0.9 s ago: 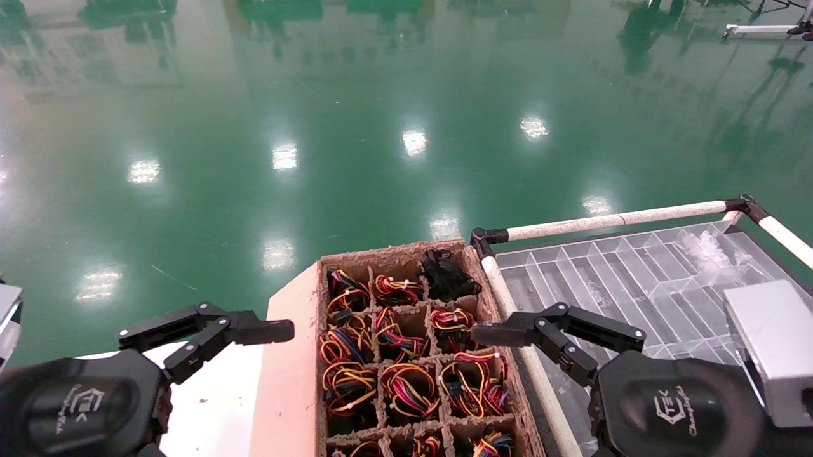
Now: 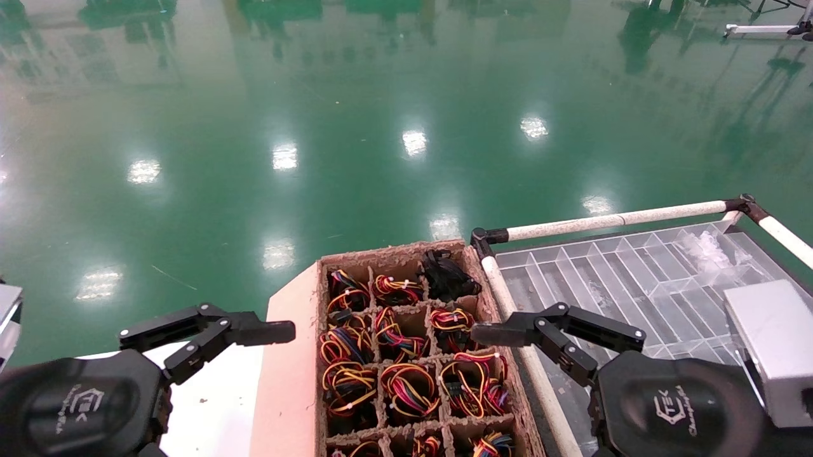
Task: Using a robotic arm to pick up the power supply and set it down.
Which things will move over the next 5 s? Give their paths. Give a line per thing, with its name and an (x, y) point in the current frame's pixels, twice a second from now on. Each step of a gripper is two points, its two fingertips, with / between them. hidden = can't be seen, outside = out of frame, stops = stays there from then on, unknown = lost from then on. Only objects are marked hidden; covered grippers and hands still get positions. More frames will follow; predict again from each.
gray power supply with black cables: (446, 289) (446, 289) (446, 289) (446, 289) (446, 289) (446, 289) (446, 288) (446, 284) (444, 268) (445, 227) (477, 175)
robot's left gripper: outside/(291, 331) outside/(298, 339) (311, 426)/(310, 362) (315, 400)/(315, 383) (315, 395)/(315, 388) (315, 395)/(315, 388) (315, 402)/(315, 381) (309, 431)/(309, 358) outside/(297, 337) outside/(291, 331) outside/(291, 330)
robot's right gripper: outside/(480, 364) outside/(480, 364) outside/(481, 358) (470, 355)/(489, 293) (451, 304)/(474, 263) (439, 297)/(458, 263) (436, 287)/(447, 267) (442, 271)/(445, 265) (436, 222)/(438, 220) (441, 137)/(443, 135) (477, 61)/(479, 58)

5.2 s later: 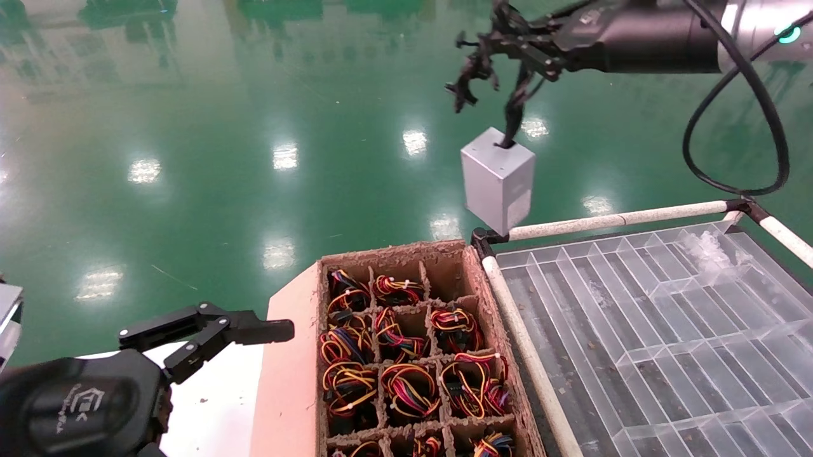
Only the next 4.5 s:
gray power supply with black cables: (495, 156) (536, 197) (524, 224) (523, 238) (529, 243) (531, 246) (526, 249) stops
robot's right gripper: (498, 61)/(500, 58) (530, 106)/(531, 103) (520, 145)/(522, 143) (516, 162)/(518, 161) (538, 168)/(540, 166) (541, 170)/(545, 167) (534, 173)/(549, 163) (513, 180)/(543, 161) (497, 199)/(531, 171) (482, 260)/(508, 212)

